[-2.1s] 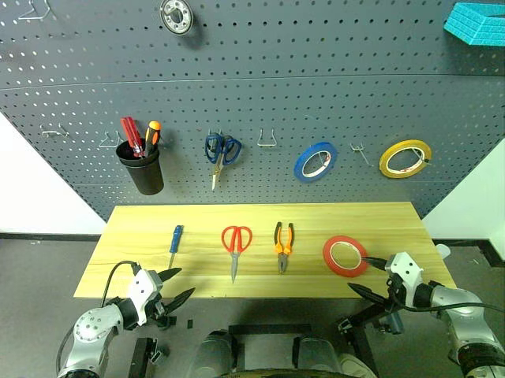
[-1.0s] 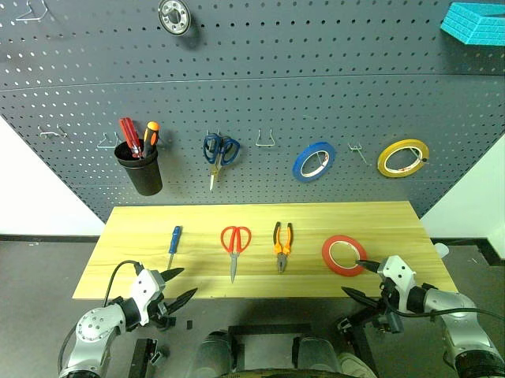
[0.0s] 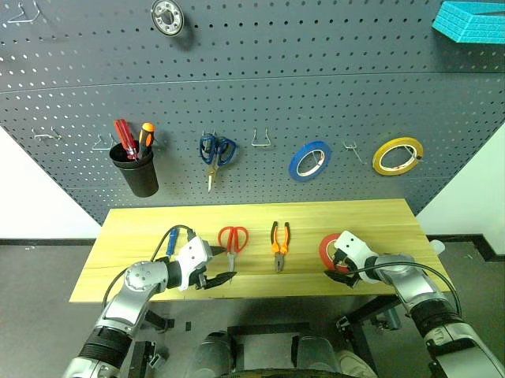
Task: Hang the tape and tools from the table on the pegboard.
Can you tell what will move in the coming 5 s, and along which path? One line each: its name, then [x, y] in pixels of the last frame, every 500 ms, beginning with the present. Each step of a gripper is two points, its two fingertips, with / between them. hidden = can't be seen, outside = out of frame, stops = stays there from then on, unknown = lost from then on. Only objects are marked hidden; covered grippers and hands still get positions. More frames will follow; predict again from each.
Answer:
red tape roll: [342, 254] [340, 253] [344, 244] [356, 202] [352, 183] [347, 164] [342, 156] [338, 155] [333, 153] [329, 151] [327, 152]
orange and black pliers: [280, 246] [279, 247] [279, 247] [280, 246] [278, 246] [275, 246] [273, 245] [271, 244] [269, 243] [265, 238] [265, 238]
red-handled scissors: [232, 250] [231, 250] [232, 250] [232, 250] [230, 251] [228, 251] [226, 251] [225, 250] [223, 250] [219, 250] [219, 250]
blue screwdriver: [170, 249] [169, 250] [170, 250] hidden hidden [165, 251] [164, 252] [162, 252] [160, 253] [155, 255] [155, 255]
left gripper: [227, 250]/[238, 272] [228, 252]/[237, 276] [225, 244]/[236, 267] [230, 203]/[246, 224] [230, 203]/[246, 222] [230, 202]/[246, 221] [216, 212]/[231, 229] [204, 220]/[219, 236] [192, 228]/[206, 244] stops
right gripper: [335, 252]/[324, 272] [332, 257]/[326, 272] [336, 255]/[334, 261] [350, 215]/[349, 224] [337, 211]/[333, 228] [324, 207]/[318, 231] [299, 223]/[293, 246] [282, 229]/[277, 247] [265, 235]/[261, 249] stops

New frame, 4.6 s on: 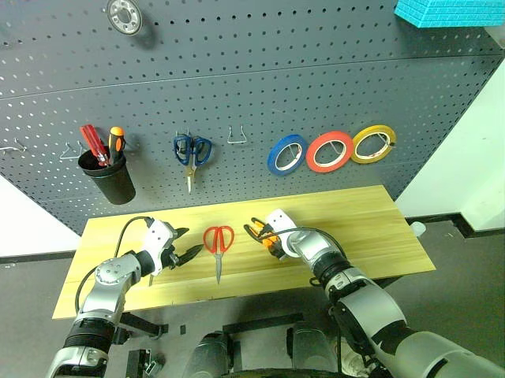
red tape roll: [329, 152] [326, 152] [325, 151] [330, 150] [331, 148] [333, 144] [339, 137] [339, 137] [340, 136] [348, 138] [357, 142]
orange and black pliers: [265, 238] [265, 238] [264, 237] [258, 226] [240, 170] [232, 99] [238, 72] [231, 80] [232, 95] [248, 110] [262, 109]
red-handled scissors: [219, 250] [219, 250] [219, 250] [219, 249] [219, 247] [218, 245] [218, 240] [218, 240] [218, 239] [223, 238] [229, 235]
blue screwdriver: [155, 255] [155, 255] [155, 255] [154, 255] [154, 253] [153, 252] hidden hidden hidden [154, 244] hidden
left gripper: [190, 228]/[204, 244] [190, 227]/[204, 243] [190, 226]/[204, 242] [182, 215]/[199, 230] [170, 189]/[193, 202] [175, 178]/[200, 191] [181, 180]/[207, 193] [173, 178]/[200, 191] [165, 179]/[193, 191] [169, 196]/[198, 203] [193, 227]/[221, 228]
right gripper: [268, 239]/[267, 249] [266, 237]/[263, 248] [264, 236]/[260, 246] [262, 225]/[257, 234] [252, 168]/[241, 186] [247, 102]/[231, 124] [252, 79]/[232, 96] [245, 84]/[225, 102] [244, 86]/[222, 114] [262, 127]/[243, 168] [288, 206]/[281, 245]

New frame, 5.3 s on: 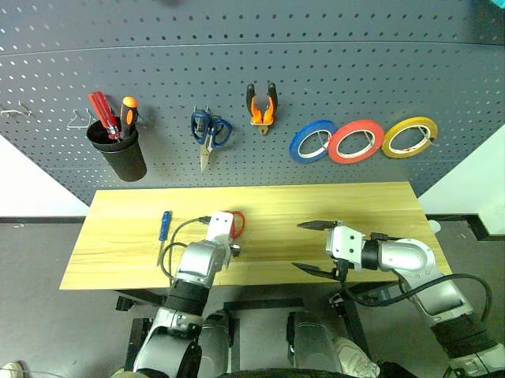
red tape roll: [356, 142] [359, 142] [360, 142] [353, 139] [357, 142] [354, 145] [353, 146] [353, 147] [351, 146] [348, 145] [342, 144]
orange and black pliers: [263, 109] [264, 109] [264, 109] [257, 109] [264, 109] [264, 113] [263, 114] [264, 116] [259, 116] [256, 115] [252, 115]
red-handled scissors: [229, 235] [229, 235] [223, 233] [215, 218] [180, 183] [180, 140] [193, 146] [200, 148] [201, 147] [202, 146] [195, 148]
blue screwdriver: [163, 234] [165, 234] [166, 234] [161, 235] [166, 234] [166, 235] [166, 236] [167, 236] [164, 238] [162, 239] [148, 234]
left gripper: [211, 239]/[236, 243] [219, 244]/[237, 244] [219, 242]/[224, 242] [209, 225]/[215, 226] [177, 194]/[186, 196] [178, 151]/[189, 154] [181, 160]/[199, 163] [159, 210]/[179, 210] [155, 230]/[172, 230] [158, 235]/[167, 235] [146, 231]/[154, 232]
right gripper: [297, 225]/[291, 263] [298, 224]/[292, 260] [299, 221]/[293, 258] [300, 214]/[293, 250] [293, 169]/[280, 209] [288, 165]/[278, 206] [289, 165]/[278, 206] [287, 187]/[276, 226] [290, 204]/[281, 242] [292, 209]/[283, 246] [296, 182]/[285, 221]

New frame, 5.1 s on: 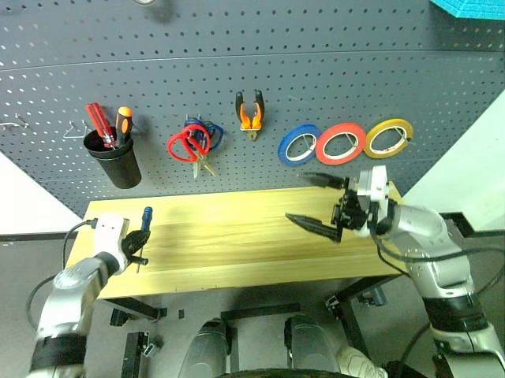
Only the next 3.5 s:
red tape roll: [341, 143] [350, 146] [353, 147] [350, 147] [342, 147] [343, 151] [340, 153] [338, 154]
orange and black pliers: [251, 115] [260, 115] [261, 116] [259, 117] [254, 119] [254, 124] [253, 127] [251, 128]
red-handled scissors: [193, 148] [199, 146] [205, 147] [202, 149] [200, 150] [201, 155] [201, 158] [201, 160]
blue screwdriver: [144, 233] [74, 83] [75, 82] [103, 142] [108, 146] [113, 151] [114, 154] [114, 156]
left gripper: [143, 230]/[151, 231] [71, 88]/[86, 86] [68, 72]/[87, 74] [84, 96]/[114, 101] [124, 182]/[153, 197] [150, 231]/[170, 246] [154, 252]/[174, 264] [156, 261]/[176, 272]
right gripper: [297, 175]/[285, 214] [282, 147]/[274, 193] [273, 143]/[265, 188] [272, 150]/[263, 195] [310, 202]/[299, 235] [337, 224]/[323, 252] [357, 237]/[340, 259] [365, 242]/[346, 262]

